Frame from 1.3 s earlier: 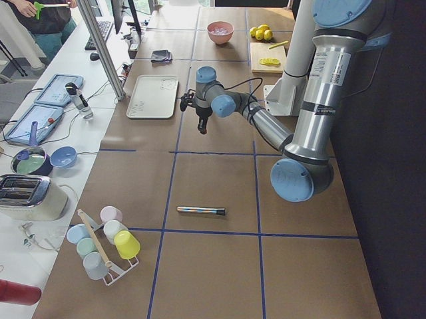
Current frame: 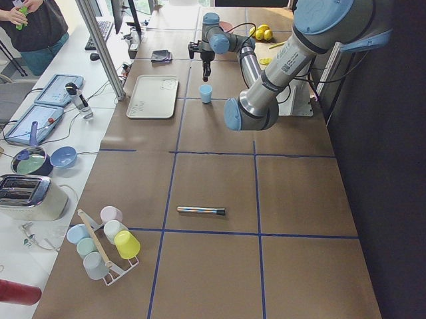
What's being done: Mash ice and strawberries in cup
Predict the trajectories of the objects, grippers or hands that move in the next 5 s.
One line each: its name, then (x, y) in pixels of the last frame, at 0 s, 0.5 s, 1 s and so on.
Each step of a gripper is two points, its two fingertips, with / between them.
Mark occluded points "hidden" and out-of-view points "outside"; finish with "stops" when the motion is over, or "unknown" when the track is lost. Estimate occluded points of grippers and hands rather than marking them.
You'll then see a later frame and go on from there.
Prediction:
steel muddler with black tip: (201, 211) (201, 211) (201, 211) (201, 211) (201, 211) (201, 211) (201, 211) (201, 211) (198, 205) (192, 194) (185, 183)
robot's left gripper: (206, 80)/(205, 77) (206, 83)/(205, 78) (206, 88)/(206, 78) (196, 113)/(200, 102) (192, 156)/(198, 142) (192, 189)/(198, 173) (190, 205)/(196, 188) (190, 215)/(195, 198) (190, 218)/(195, 203) (190, 213)/(192, 206) (176, 186)/(179, 181)

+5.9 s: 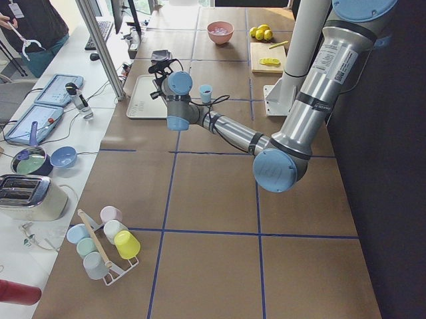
steel muddler with black tip: (163, 92) (185, 74) (196, 69) (200, 72) (204, 75) (206, 79) (206, 78) (200, 67) (193, 59) (191, 74) (189, 89)
robot's left gripper: (159, 93)/(164, 91) (179, 70)/(184, 69) (195, 51)/(200, 50) (199, 57)/(204, 57) (202, 66)/(206, 65) (204, 70)/(208, 69) (204, 70)/(208, 69) (197, 59)/(202, 58) (189, 49)/(194, 48) (186, 62)/(191, 61) (182, 79)/(186, 78)

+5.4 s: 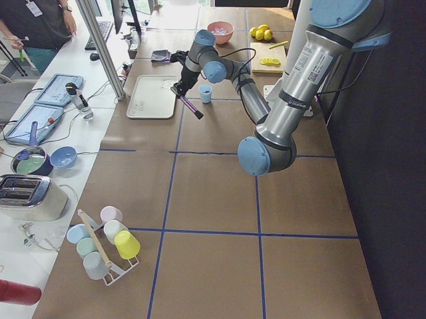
steel muddler with black tip: (187, 102) (190, 130) (193, 158) (195, 186) (197, 200) (199, 210) stops
robot's left gripper: (178, 97)/(182, 96) (174, 122)/(178, 120) (178, 160)/(180, 156) (185, 188)/(186, 184) (185, 208)/(186, 203) (191, 212)/(192, 206) (190, 209)/(194, 192) (179, 224)/(186, 203) (187, 238)/(191, 214) (190, 237)/(194, 213) (191, 238)/(195, 213)

